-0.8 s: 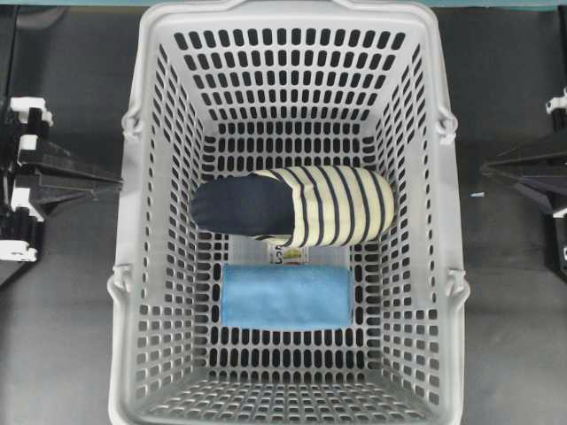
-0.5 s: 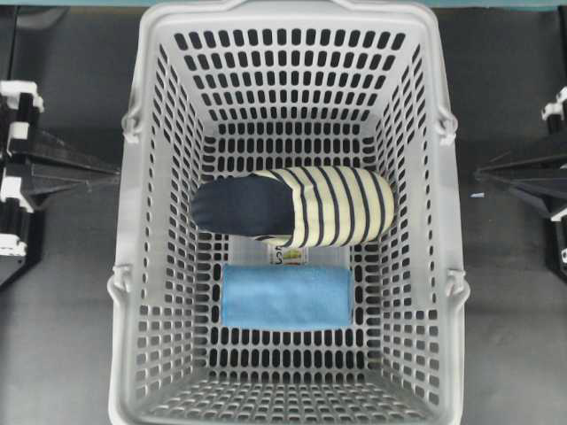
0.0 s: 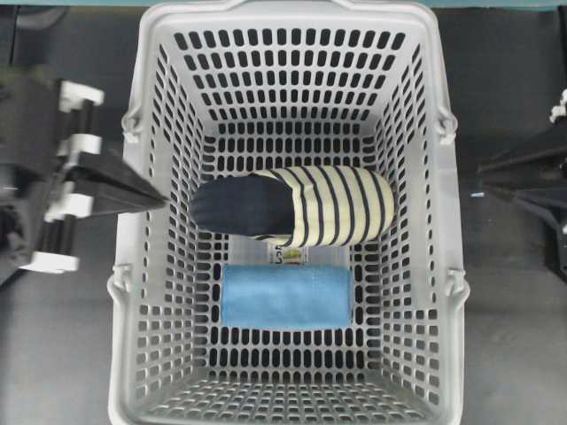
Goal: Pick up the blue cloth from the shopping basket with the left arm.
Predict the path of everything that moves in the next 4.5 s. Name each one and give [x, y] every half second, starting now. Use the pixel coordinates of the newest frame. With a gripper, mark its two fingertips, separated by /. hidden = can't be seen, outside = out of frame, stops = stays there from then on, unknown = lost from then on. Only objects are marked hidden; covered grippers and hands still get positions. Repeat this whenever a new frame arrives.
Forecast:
blue cloth: [286, 297] [286, 297] [286, 297] [286, 297] [285, 298] [300, 281] [292, 266] [279, 251] [249, 237] [252, 236]
robot's left gripper: [182, 193]/[181, 201] [254, 202]/[249, 244] [318, 252]/[307, 323] [307, 264]/[297, 327] [299, 283]/[294, 310] [319, 279]/[316, 296] [290, 253]/[287, 273] [294, 245]/[291, 264] [253, 230]/[249, 249] unknown
robot's right gripper: [507, 210]/[504, 176] [509, 232]/[502, 157] [514, 230]/[507, 155] [515, 228]/[508, 153] [514, 224]/[508, 150] [519, 223]/[513, 148] [524, 222]/[518, 147] stops

